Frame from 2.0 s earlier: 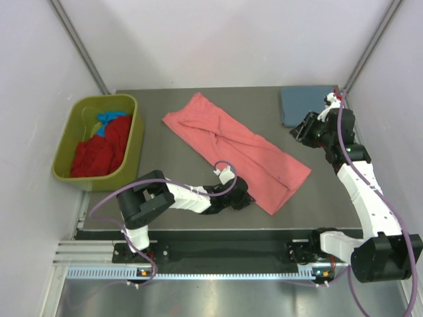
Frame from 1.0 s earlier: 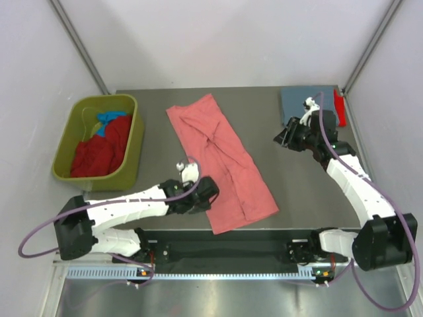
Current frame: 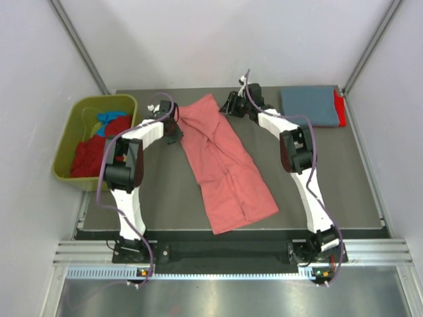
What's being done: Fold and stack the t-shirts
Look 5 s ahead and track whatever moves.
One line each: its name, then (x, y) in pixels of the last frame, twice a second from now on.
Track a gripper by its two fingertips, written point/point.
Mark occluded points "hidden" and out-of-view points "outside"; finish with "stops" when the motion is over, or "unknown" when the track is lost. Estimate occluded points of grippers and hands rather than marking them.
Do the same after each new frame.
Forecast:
salmon pink t-shirt: (224, 166) (223, 166) (221, 164) (218, 160) (217, 158) (217, 157) (217, 157) (217, 157) (215, 159) (215, 160) (213, 148)
robot's left gripper: (175, 141)/(180, 138) (181, 128)/(181, 128) (184, 118)/(184, 118) (188, 112)/(188, 112) (180, 117)/(185, 115) (191, 169)/(198, 167) (192, 211)/(201, 210) (192, 213)/(201, 212) (194, 218)/(194, 218) (198, 213)/(198, 213) (192, 180)/(192, 180)
robot's right gripper: (219, 111)/(225, 113) (217, 107)/(220, 108) (219, 107)/(223, 108) (227, 105)/(227, 105) (240, 109)/(241, 109) (258, 147)/(266, 149) (255, 193)/(265, 193) (253, 203)/(259, 204) (255, 205)/(255, 205) (254, 202)/(254, 202) (234, 170)/(234, 170)

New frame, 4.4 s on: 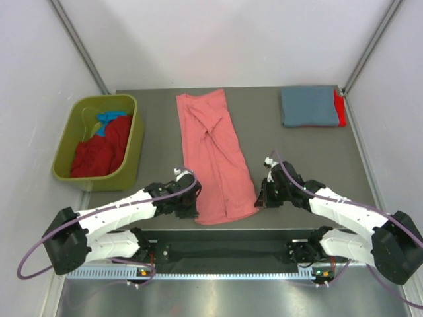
salmon pink t-shirt: (215, 161) (213, 150) (211, 138) (209, 134) (209, 132) (209, 132) (209, 132) (209, 132) (209, 132) (210, 134) (217, 146)
robot's left gripper: (197, 216)/(197, 216) (192, 186)/(192, 186) (192, 153)/(192, 153) (185, 138)/(185, 138) (181, 135)/(182, 135) (177, 132)/(178, 132) (188, 138)/(188, 138) (178, 128)/(180, 128) (180, 160)/(185, 157) (183, 166)/(184, 166) (188, 180)/(188, 180)
robot's right gripper: (256, 205)/(256, 205) (237, 175)/(237, 175) (227, 137)/(227, 137) (227, 125)/(227, 125) (229, 125)/(230, 125) (231, 122)/(233, 122) (230, 126)/(230, 127) (240, 131)/(244, 132) (241, 146)/(247, 146) (239, 157)/(240, 157) (250, 177)/(251, 177)

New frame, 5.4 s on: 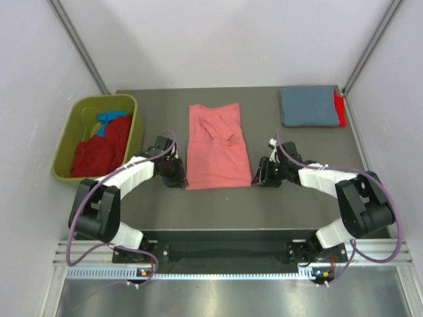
salmon pink t-shirt: (217, 148) (217, 148) (217, 148) (218, 148) (220, 149) (224, 154) (222, 145) (221, 139) stops
robot's left gripper: (183, 186)/(188, 185) (185, 193)/(189, 192) (186, 192)/(189, 191) (187, 190)/(189, 189) (189, 186)/(189, 186) (192, 184)/(192, 184) (189, 138)/(189, 138) (192, 122)/(192, 122) (184, 121)/(188, 119) (197, 117)/(200, 116) (195, 122)/(198, 121)
robot's right gripper: (252, 183)/(259, 184) (249, 184)/(254, 185) (247, 184)/(251, 185) (247, 184)/(251, 185) (257, 184)/(257, 184) (268, 181)/(268, 181) (254, 129)/(254, 129) (242, 115)/(243, 115) (245, 115)/(248, 116) (242, 128)/(244, 129) (241, 143)/(242, 143)

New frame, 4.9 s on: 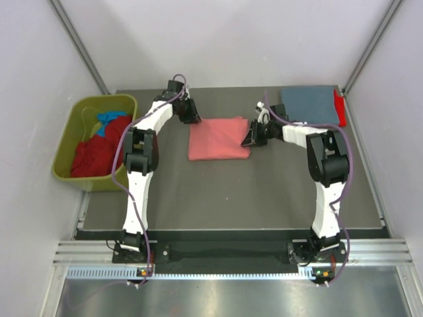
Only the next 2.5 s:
robot's left gripper: (197, 122)/(200, 121) (192, 121)/(195, 119) (192, 158)/(195, 156) (190, 129)/(195, 129) (183, 138)/(200, 139) (182, 138)/(198, 138)
robot's right gripper: (241, 145)/(243, 145) (221, 139)/(222, 139) (218, 147)/(218, 147) (233, 134)/(249, 133) (264, 138)/(287, 139) (276, 140)/(299, 142)

